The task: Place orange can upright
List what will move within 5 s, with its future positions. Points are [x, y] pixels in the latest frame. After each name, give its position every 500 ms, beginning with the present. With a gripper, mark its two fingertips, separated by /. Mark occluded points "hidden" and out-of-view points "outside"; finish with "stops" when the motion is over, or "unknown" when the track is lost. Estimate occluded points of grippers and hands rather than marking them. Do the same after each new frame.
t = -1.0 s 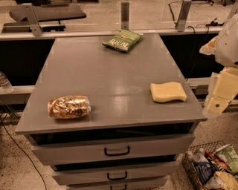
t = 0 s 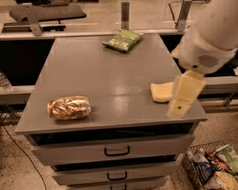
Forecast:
orange can: [69, 108] [69, 108] [69, 108] [69, 108] [69, 108] [69, 108] [70, 107] [71, 106] [72, 105] [65, 87] [59, 70]
robot gripper: [173, 115]/[173, 55] [129, 118]/[135, 56] [104, 120]/[113, 58] [90, 118]/[100, 57] [65, 117]/[75, 59] [58, 122]/[68, 69] [57, 122]/[66, 78] [60, 120]/[67, 86] [63, 119]/[68, 95] [54, 99]/[59, 77] [44, 80]/[51, 58]

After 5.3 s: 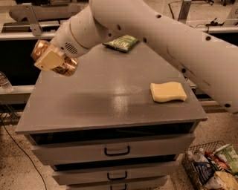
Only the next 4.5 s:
orange can: [54, 58] [45, 53] [39, 53] [39, 55] [43, 61] [48, 67] [52, 73] [58, 78] [62, 80] [66, 80]
robot gripper: [38, 67]/[45, 46] [27, 58]/[39, 39] [21, 57]/[35, 37] [21, 59]/[34, 40] [26, 65]/[39, 47] [32, 71]/[43, 53] [36, 76]/[47, 59] [42, 81]/[52, 63] [48, 83]/[58, 66] [53, 92]/[70, 64]

